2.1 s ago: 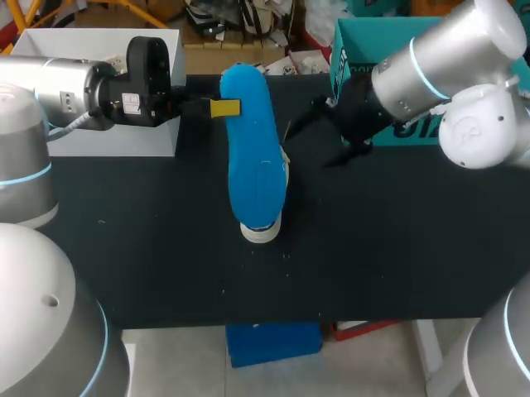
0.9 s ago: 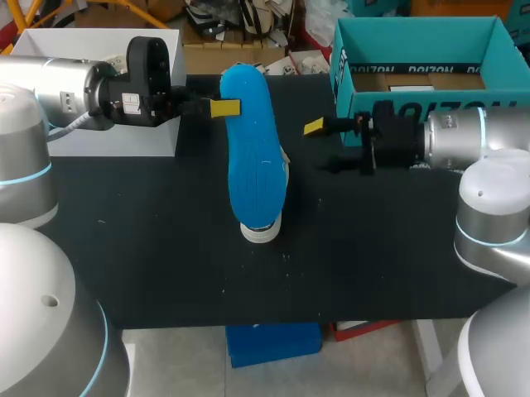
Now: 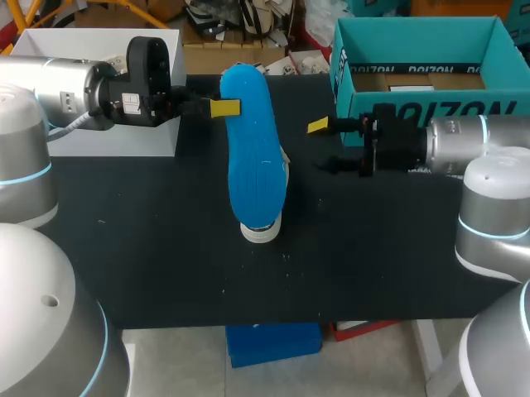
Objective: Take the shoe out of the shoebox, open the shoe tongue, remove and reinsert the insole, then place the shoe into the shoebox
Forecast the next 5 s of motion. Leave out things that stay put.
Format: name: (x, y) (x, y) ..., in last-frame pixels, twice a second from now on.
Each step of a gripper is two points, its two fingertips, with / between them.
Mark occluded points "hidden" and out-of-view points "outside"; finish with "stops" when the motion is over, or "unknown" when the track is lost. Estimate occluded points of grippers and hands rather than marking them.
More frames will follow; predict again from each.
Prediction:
white insole with blue underside: (253, 148) (258, 168) (253, 169) (246, 191) (239, 214) (239, 222) (241, 219) (245, 208) (257, 189) (265, 176) (266, 175)
robot's left gripper: (241, 104)/(239, 105) (248, 139)/(247, 141) (247, 156)/(246, 160) (243, 182)/(242, 187) (229, 235)/(228, 238) (229, 247)/(228, 250) (230, 262)/(230, 264) (241, 250)/(240, 251) (255, 225)/(254, 226) (265, 209)/(265, 211) (266, 209)/(265, 211)

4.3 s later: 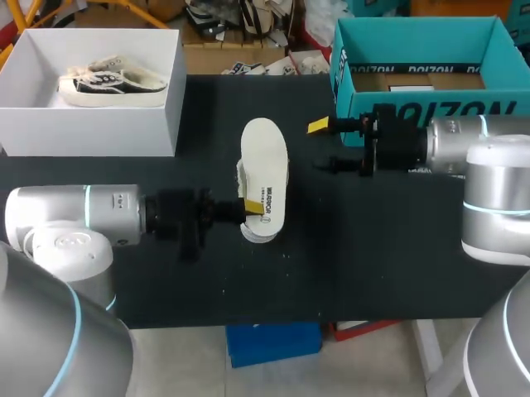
robot's left gripper: (263, 211)/(262, 212) (266, 209)/(265, 211) (266, 209)/(265, 211) (266, 209)/(265, 211) (266, 209)/(265, 211) (266, 209)/(265, 210) (268, 203)/(263, 216) (266, 181)/(253, 201) (258, 180)/(229, 193) (262, 184)/(228, 197) (274, 175)/(233, 189)
robot's right gripper: (308, 131)/(310, 160) (309, 132)/(311, 161) (291, 142)/(295, 169) (271, 143)/(276, 168) (272, 147)/(275, 160) (274, 153)/(274, 155) stops

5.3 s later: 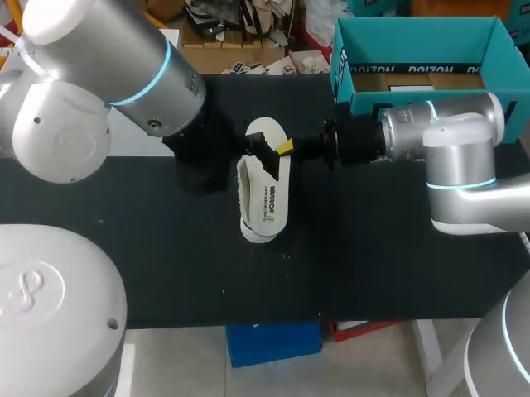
robot's left gripper: (277, 177)/(233, 187) (284, 176)/(235, 184) (292, 185)/(243, 190) (289, 153)/(242, 158) (289, 121)/(245, 127) (288, 101)/(245, 107) (292, 104)/(249, 112) (286, 137)/(240, 144) (284, 167)/(237, 177) (265, 158)/(225, 179) (240, 156)/(215, 185)

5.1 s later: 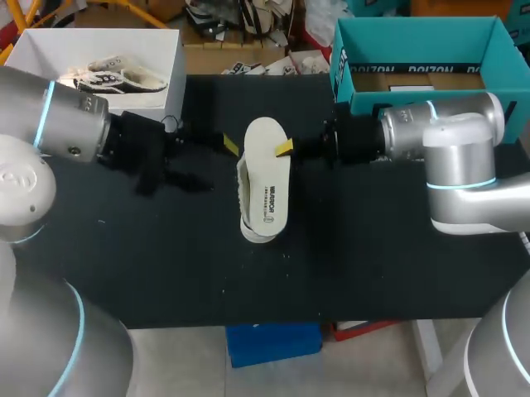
white insole with blue underside: (267, 175) (267, 175) (267, 175) (267, 175) (267, 175) (267, 175) (268, 180) (249, 206) (232, 224) (229, 230) (231, 235)
robot's left gripper: (237, 155)/(216, 185) (230, 164)/(222, 197) (238, 171)/(238, 200) (258, 164)/(258, 183) (270, 165)/(269, 174) (268, 173)/(268, 175) (269, 178)/(269, 180) (252, 201)/(252, 203) (234, 220)/(233, 222) (232, 229)/(231, 232) (234, 233)/(232, 235)
robot's right gripper: (274, 153)/(274, 154) (274, 153)/(274, 154) (274, 153)/(274, 154) (274, 153)/(274, 154) (274, 153)/(274, 154) (274, 153)/(274, 155) (280, 141)/(283, 154) (290, 135)/(301, 166) (311, 158)/(327, 191) (331, 177)/(350, 211) (335, 181)/(353, 215)

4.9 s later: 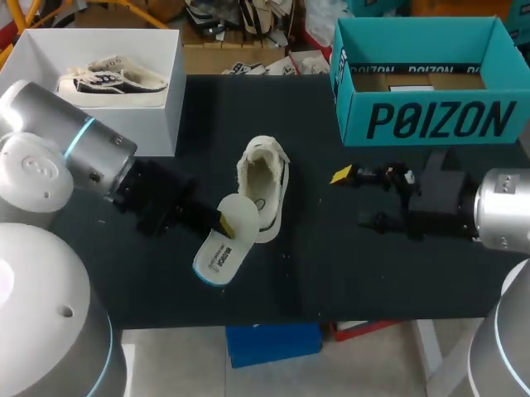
white insole with blue underside: (228, 238) (242, 222) (253, 211) (259, 201) (261, 195) (263, 193) (262, 194) (262, 194) (264, 192) (265, 189) (266, 188)
robot's left gripper: (231, 235)/(230, 237) (246, 221)/(245, 222) (254, 211)/(252, 213) (262, 202)/(260, 204) (267, 195)/(265, 196) (269, 192)/(267, 194) (282, 183)/(259, 200) (271, 197)/(258, 206) (264, 202)/(262, 203) (265, 199)/(263, 201) (262, 197)/(260, 198)

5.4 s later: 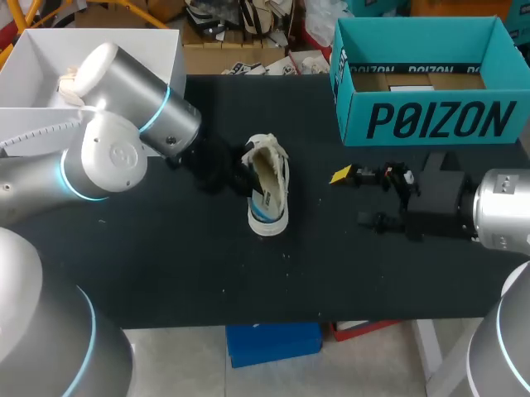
robot's left gripper: (263, 193)/(261, 195) (264, 193)/(262, 195) (281, 186)/(262, 202) (272, 200)/(265, 205) (269, 202)/(266, 204) (268, 198)/(265, 200) (274, 202)/(271, 204) (274, 203)/(270, 206) (287, 184)/(262, 204) (260, 203)/(256, 205) (262, 204)/(262, 204)

